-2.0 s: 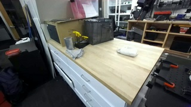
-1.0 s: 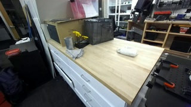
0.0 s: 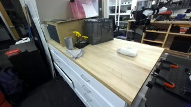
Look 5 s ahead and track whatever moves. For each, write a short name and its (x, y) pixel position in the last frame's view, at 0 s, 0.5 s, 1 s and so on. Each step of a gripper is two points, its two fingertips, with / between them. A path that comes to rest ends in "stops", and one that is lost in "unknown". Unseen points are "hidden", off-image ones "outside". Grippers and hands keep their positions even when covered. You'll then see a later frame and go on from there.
gripper: (143, 32)/(134, 35) (143, 32)/(133, 35) (142, 34)/(133, 36) (141, 40)/(134, 42) (140, 43)/(134, 46) (139, 45)/(133, 47) (135, 45)/(129, 47) (134, 48)/(130, 50) (132, 51)/(131, 51) (131, 48)/(131, 49) (128, 51)/(128, 51)

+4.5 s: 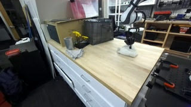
off-white cloth towel: (128, 51) (127, 54) (126, 58) (125, 61) (124, 62) (124, 62) (124, 62) (124, 62) (124, 62) (124, 63) (124, 65)
gripper: (131, 49)/(131, 49) (128, 51)/(128, 51) (125, 58)/(125, 59) (125, 61)/(125, 62) (126, 56)/(125, 61) (128, 49)/(123, 54) (128, 52)/(120, 55) (125, 54)/(121, 55) (122, 54)/(122, 54) (118, 56)/(117, 56) (116, 62)/(115, 62)

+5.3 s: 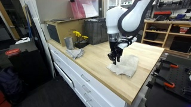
off-white cloth towel: (124, 66) (124, 66) (124, 66) (124, 66) (124, 65) (125, 63) (123, 61) (120, 61) (117, 59) stops
gripper: (118, 62)/(115, 64) (125, 54)/(118, 58) (135, 55)/(128, 58) (135, 58)/(130, 60) (133, 59)/(132, 60) (132, 55)/(131, 55) (122, 51)/(122, 51) (114, 51)/(114, 52) (112, 47)/(111, 47) (113, 43)/(111, 46) (119, 49)/(113, 55)

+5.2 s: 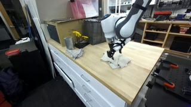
off-white cloth towel: (115, 59) (115, 59) (115, 59) (115, 59) (115, 59) (115, 59) (118, 58) (119, 56) (121, 55) stops
gripper: (120, 54)/(113, 59) (118, 58)/(111, 64) (119, 59)/(113, 65) (120, 59)/(115, 64) (120, 62)/(118, 64) (119, 59)/(119, 60) (124, 50)/(124, 51) (127, 47)/(127, 48) (132, 45)/(130, 45) (131, 46)/(125, 47) (128, 47)/(118, 48)

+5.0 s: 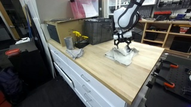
gripper: (128, 47)/(118, 48) (128, 50)/(119, 52) (126, 52)/(122, 53) (124, 52)/(123, 52) (123, 50)/(123, 50) (122, 41)/(122, 41) (124, 34)/(122, 36) (126, 37)/(121, 42) (130, 40)/(123, 45) (129, 46)/(121, 48) (122, 52)/(114, 51)

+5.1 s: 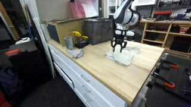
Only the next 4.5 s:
off-white cloth towel: (122, 55) (122, 55) (122, 55) (123, 55) (125, 56) (128, 56) stops
gripper: (121, 52)/(114, 52) (122, 56)/(114, 56) (122, 60)/(115, 60) (120, 60)/(118, 60) (125, 62)/(124, 62) (136, 60)/(135, 61) (135, 55)/(130, 57) (134, 47)/(126, 49) (134, 49)/(126, 50) (131, 51)/(127, 51)

